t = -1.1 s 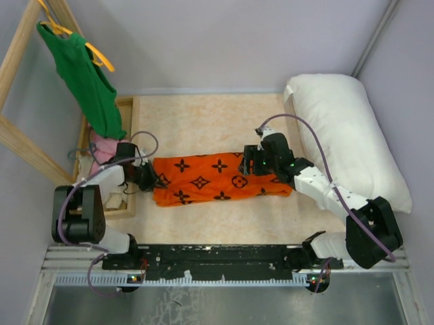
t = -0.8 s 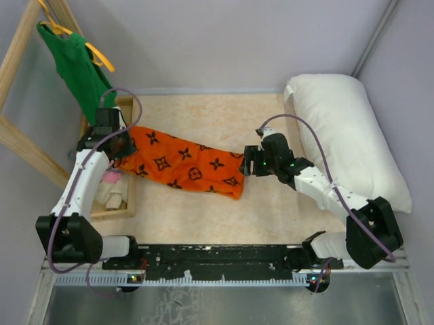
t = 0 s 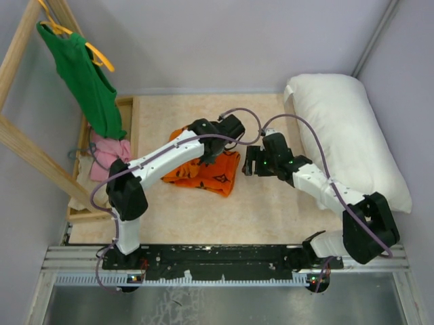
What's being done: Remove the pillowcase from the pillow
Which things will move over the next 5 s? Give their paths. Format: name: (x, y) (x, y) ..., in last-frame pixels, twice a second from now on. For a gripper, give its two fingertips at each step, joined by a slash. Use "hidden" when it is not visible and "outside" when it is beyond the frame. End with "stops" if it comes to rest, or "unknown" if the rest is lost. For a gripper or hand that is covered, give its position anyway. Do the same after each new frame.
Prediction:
orange patterned pillowcase: (203, 166) (205, 166) (206, 166) (207, 166) (207, 166) (207, 167) (208, 167) (210, 170) (210, 172) stops
robot's left gripper: (199, 157)/(199, 157) (209, 165)/(209, 165) (210, 163)/(210, 163) (217, 160)/(217, 160) (215, 169)/(223, 177) (205, 133)/(211, 136) (216, 168)/(216, 168) (205, 189)/(205, 189) (214, 175)/(214, 176) (211, 187)/(213, 188) (185, 151)/(185, 151)
robot's right gripper: (244, 170)/(259, 169) (246, 180)/(258, 182) (233, 173)/(238, 175) (232, 177)/(232, 177) (232, 176)/(236, 178) (252, 159)/(257, 159) (228, 135)/(228, 135) (247, 155)/(247, 155) (220, 138)/(220, 138) (229, 169)/(229, 169) (207, 125)/(207, 125)

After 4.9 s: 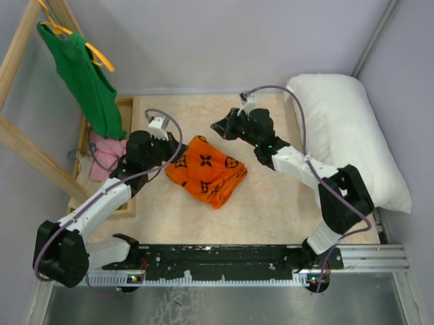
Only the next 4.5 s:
orange patterned pillowcase: (207, 171) (209, 172) (210, 169) (211, 168) (216, 164) (236, 141) (257, 122) (266, 118) stops
robot's left gripper: (188, 147)/(188, 147) (183, 170)/(183, 170) (180, 136)/(184, 136) (173, 173)/(179, 172) (190, 189)/(196, 188) (214, 150)/(219, 151) (246, 130)/(252, 133) (172, 132)/(192, 134) (124, 137)/(145, 132) (125, 137)/(146, 135)
robot's right gripper: (212, 126)/(212, 126) (201, 148)/(201, 148) (220, 115)/(222, 115) (196, 138)/(196, 138) (216, 127)/(222, 129) (270, 72)/(284, 76) (272, 85)/(287, 90) (278, 89)/(296, 97) (274, 110)/(292, 119) (272, 109)/(290, 117)

